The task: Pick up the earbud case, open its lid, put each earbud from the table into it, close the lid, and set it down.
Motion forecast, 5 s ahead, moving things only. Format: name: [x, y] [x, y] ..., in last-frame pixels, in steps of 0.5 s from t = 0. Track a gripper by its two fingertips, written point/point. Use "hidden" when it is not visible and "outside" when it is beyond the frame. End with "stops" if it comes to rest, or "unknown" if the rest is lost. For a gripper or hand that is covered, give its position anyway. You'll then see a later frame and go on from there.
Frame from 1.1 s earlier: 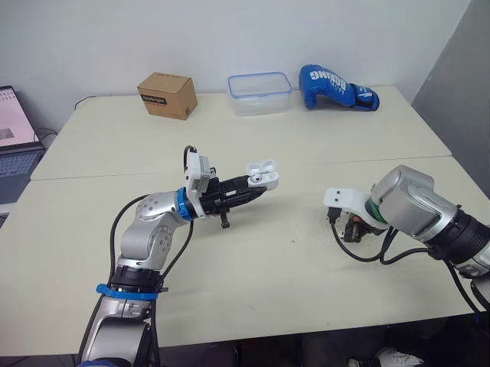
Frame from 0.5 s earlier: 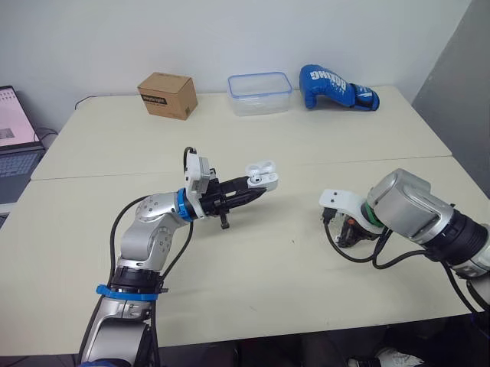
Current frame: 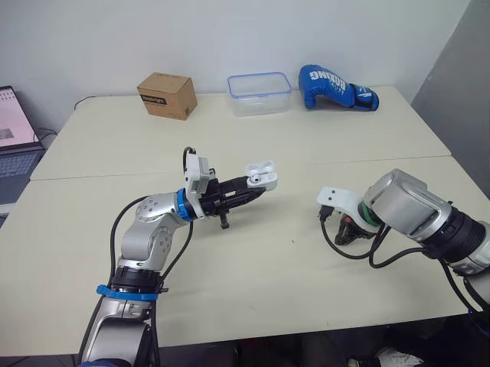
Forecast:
white earbud case: [262, 176] [262, 176] [261, 175] [260, 174] [260, 172] [262, 169] [264, 166] [266, 162] [266, 161] [265, 165] [262, 173]
white earbud: hidden hidden hidden hidden [287, 149] [277, 151] [272, 153] [272, 154] hidden [273, 161] hidden
white earbud: [256, 178] [256, 179] [255, 177] [254, 176] [253, 174] [256, 170] [258, 167] [260, 163] [260, 162] [260, 164] hidden
left gripper: [266, 189]/[260, 178] [266, 189]/[260, 178] [265, 187]/[259, 177] [264, 186]/[258, 175] [264, 184]/[258, 173] [266, 180]/[260, 169] [269, 177]/[262, 167] [271, 174]/[264, 164] [271, 173]/[265, 163] [268, 178]/[262, 167] [265, 184]/[259, 173]
right gripper: [335, 243]/[339, 239] [336, 241]/[340, 237] [317, 210]/[321, 205] [297, 179]/[303, 172] [280, 154]/[286, 146] [271, 154]/[278, 147] [266, 155]/[273, 148] [266, 156]/[277, 147] [264, 147]/[281, 132] [260, 139]/[277, 125] [256, 153]/[266, 144]

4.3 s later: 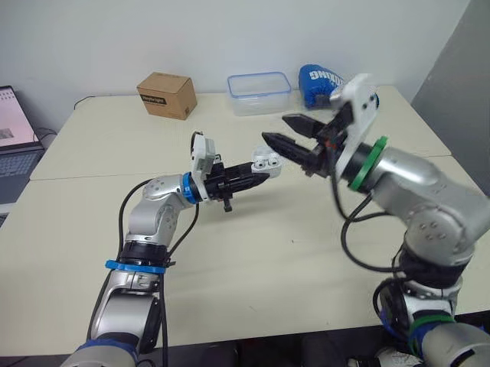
white earbud case: [266, 162] [263, 170] [259, 178] [257, 181] [254, 181] [253, 191] [258, 208] [257, 213] [250, 215] stops
left gripper: [269, 175]/[263, 164] [266, 182]/[260, 171] [263, 188]/[257, 177] [261, 190]/[255, 179] [258, 189]/[253, 179] [256, 196]/[252, 190] [261, 211]/[258, 207] [260, 216]/[257, 211] [248, 218]/[244, 214] [222, 230]/[213, 225] [205, 240]/[191, 235]
right gripper: [262, 134]/[282, 117] [258, 148]/[270, 136] [254, 161]/[259, 155] [256, 165]/[257, 161] [268, 166]/[269, 163] [297, 185]/[298, 182] [304, 200]/[305, 197] [310, 204]/[312, 201] [310, 206]/[311, 203] [307, 219]/[308, 216] [305, 230]/[305, 227]

